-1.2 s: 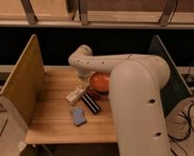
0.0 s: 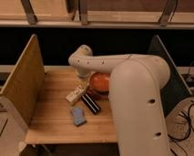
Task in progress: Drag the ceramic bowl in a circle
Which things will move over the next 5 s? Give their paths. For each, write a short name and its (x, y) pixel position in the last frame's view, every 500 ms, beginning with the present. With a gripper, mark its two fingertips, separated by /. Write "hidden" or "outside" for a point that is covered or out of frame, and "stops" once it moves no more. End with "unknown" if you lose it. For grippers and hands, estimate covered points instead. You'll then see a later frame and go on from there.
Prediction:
orange ceramic bowl: (100, 83) (100, 83) (101, 82) (102, 82) (103, 81) (105, 83) (106, 85) hidden hidden (99, 79) (104, 80)
small white carton: (77, 94) (77, 94) (77, 94) (77, 94) (77, 94) (77, 94) (77, 94) (77, 94) (77, 94) (74, 96) (73, 98)
robot's right gripper: (83, 89)/(87, 76) (83, 89)/(87, 76) (83, 89)/(87, 76) (89, 84)/(92, 72) (90, 86)/(95, 75) (92, 90)/(99, 79) (94, 90)/(99, 83) (96, 86)/(96, 86) (93, 86)/(94, 85) (86, 84)/(86, 83) (91, 89)/(91, 88)

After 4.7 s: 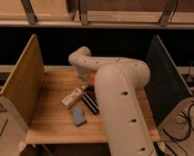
orange ceramic bowl: (99, 79) (106, 81) hidden hidden (99, 83) (105, 84) hidden (97, 78) (99, 82) (107, 81) (104, 80)
robot's right gripper: (86, 86)/(86, 85) (95, 88)/(95, 87) (98, 83)/(98, 82) (86, 82)/(86, 81) (84, 89)/(85, 88) (95, 91)/(96, 90) (95, 83)/(96, 83) (85, 83)/(86, 82) (86, 90)/(86, 89) (95, 88)/(96, 87) (88, 90)/(91, 82)

